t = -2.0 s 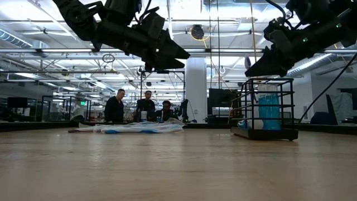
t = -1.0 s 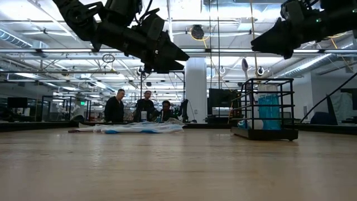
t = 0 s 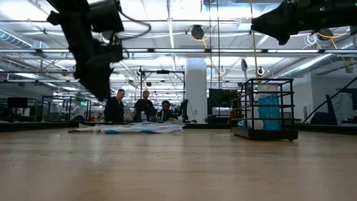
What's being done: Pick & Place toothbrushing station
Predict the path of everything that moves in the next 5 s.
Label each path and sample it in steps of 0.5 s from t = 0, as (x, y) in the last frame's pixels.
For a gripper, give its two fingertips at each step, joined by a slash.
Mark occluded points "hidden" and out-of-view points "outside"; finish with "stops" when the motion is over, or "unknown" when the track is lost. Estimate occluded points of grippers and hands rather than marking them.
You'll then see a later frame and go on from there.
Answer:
blue and white toothbrush: hidden hidden hidden hidden hidden hidden hidden (129, 101) (149, 49) (160, 11) (165, 8)
plastic-wrapped toothbrush: (100, 128) (100, 128) (100, 128) (97, 128) (93, 128) stops
robot's left gripper: (103, 102)/(110, 101) (112, 115)/(119, 116) (123, 113)/(131, 116) (116, 128)/(124, 132) (92, 126)/(99, 131) (98, 128)/(103, 131) (102, 131)/(102, 131) (111, 106)/(112, 106) (155, 49)/(155, 49) (154, 31)/(154, 31) (161, 28)/(161, 28)
robot's right gripper: (252, 21)/(252, 26) (251, 24)/(250, 28) (250, 26)/(249, 30) (250, 27)/(249, 31) (250, 27)/(249, 31) (250, 27)/(249, 31) (250, 27)/(249, 31) (250, 27)/(249, 31) (241, 28)/(241, 32) (236, 29)/(236, 32) (227, 20)/(227, 25)

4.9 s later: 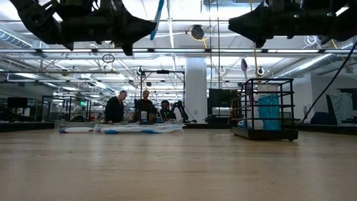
blue and white toothbrush: (161, 7) (184, 12) (193, 14) (199, 16) (199, 17) (199, 18) (199, 18) (199, 20) (230, 7) (259, 4) (270, 25)
robot's left gripper: (158, 27)/(158, 26) (180, 34)/(180, 33) (194, 36)/(194, 36) (193, 39)/(193, 38) (193, 42)/(193, 41) (193, 42)/(193, 42) (193, 42)/(193, 42) (193, 46)/(193, 42) (188, 43)/(190, 30) (187, 48)/(189, 35) (186, 51)/(189, 39)
robot's right gripper: (229, 22)/(229, 26) (223, 19)/(223, 24) (226, 5)/(223, 16) outside/(209, 12) outside/(199, 6) outside/(199, 6) (200, 1)/(199, 3) (200, 1)/(200, 2) outside outside (260, 8)/(260, 9)

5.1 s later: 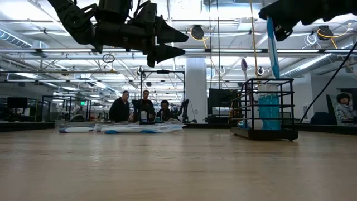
blue and white toothbrush: (271, 30) (274, 52) (280, 64) (282, 69) (285, 71) (285, 81) (284, 82) (282, 79) (277, 70) (286, 78) (287, 78)
robot's right gripper: (261, 13)/(261, 14) (266, 29)/(266, 30) (271, 41)/(270, 41) (274, 51)/(273, 51) (278, 55)/(278, 55) (278, 66)/(277, 67) (280, 67)/(276, 70) (280, 54)/(272, 60) (280, 41)/(271, 47) (285, 72)/(276, 76) (286, 76)/(277, 81)

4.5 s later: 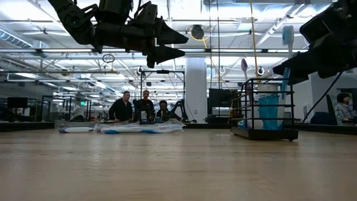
robot's left gripper: (186, 53)/(188, 41) (186, 53)/(188, 41) (186, 53)/(188, 41) (186, 53)/(188, 41) (185, 53)/(188, 41) (185, 53)/(188, 41) (170, 71)/(175, 61) (83, 97)/(92, 98) (79, 116)/(89, 119) (80, 129)/(89, 134) (84, 118)/(93, 122)
robot's right gripper: (285, 72)/(276, 76) (286, 76)/(277, 81) (291, 78)/(281, 82) (295, 77)/(285, 82) (299, 81)/(289, 85) (287, 74)/(281, 76) (270, 38)/(270, 40) (271, 31)/(271, 33) stops

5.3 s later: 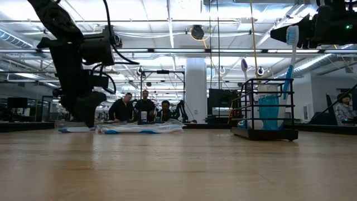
gray and white toothbrush: hidden hidden hidden hidden hidden hidden hidden (141, 59) (162, 23) (183, 24) (186, 31)
robot's left gripper: (82, 121)/(91, 126) (82, 127)/(91, 133) (100, 119)/(108, 120) (123, 116)/(131, 116) (120, 131)/(127, 132) (118, 135)/(120, 135) (128, 117)/(128, 117) (157, 39)/(157, 38) outside (197, 0)/outside (200, 11)/(200, 10)
robot's right gripper: (270, 33)/(271, 35) (270, 33)/(271, 35) (270, 33)/(271, 35) (270, 33)/(271, 35) (270, 34)/(271, 35) (270, 34)/(271, 35) (270, 34)/(271, 35) (270, 29)/(270, 32) (249, 9)/(247, 14) outside/(210, 0) outside/(198, 2)

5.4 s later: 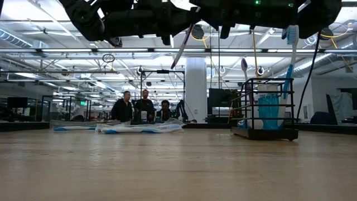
gray and white toothbrush: (187, 37) (187, 35) (188, 35) (189, 34) (207, 29) (232, 28) (253, 45) (256, 66) (258, 79) (259, 82) (260, 86)
robot's left gripper: (201, 16)/(201, 15) (200, 13)/(200, 13) (200, 11)/(200, 11) (200, 14)/(201, 12) (202, 15)/(202, 2) (202, 33)/(202, 16) (199, 45)/(202, 31) stops
robot's right gripper: (192, 1)/(192, 10) (192, 5)/(192, 9) (191, 6)/(192, 9) (193, 6)/(194, 7) (199, 3)/(199, 3) (231, 4)/(231, 5) (247, 27)/(247, 27) (248, 47)/(248, 47) (253, 65)/(253, 65) (254, 72)/(254, 72) (253, 66)/(253, 69)

